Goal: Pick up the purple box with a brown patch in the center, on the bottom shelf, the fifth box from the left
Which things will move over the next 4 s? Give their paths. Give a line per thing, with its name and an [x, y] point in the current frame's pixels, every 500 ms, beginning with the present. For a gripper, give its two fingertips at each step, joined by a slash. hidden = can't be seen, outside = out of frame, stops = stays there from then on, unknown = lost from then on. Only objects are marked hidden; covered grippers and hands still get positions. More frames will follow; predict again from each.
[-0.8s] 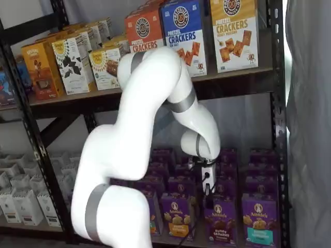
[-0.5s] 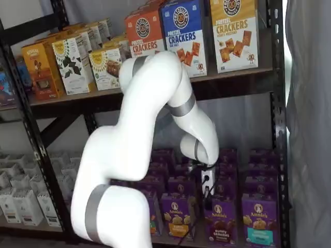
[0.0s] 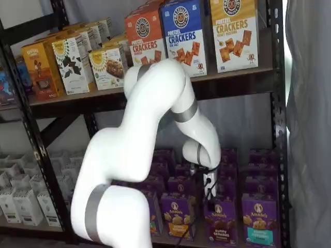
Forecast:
purple Bunny Grahams box with brown patch: [220, 221] [220, 221] [220, 221] [220, 221] [221, 220] [221, 220] [219, 222] [215, 225] [210, 228]
gripper: [211, 209]/[213, 191] [215, 213]/[216, 196] [216, 214]/[217, 198] [217, 214]/[218, 202] [217, 214]/[218, 203] [217, 214]/[217, 206] [216, 215]/[217, 209] [212, 217]/[213, 211] [207, 219]/[208, 213]

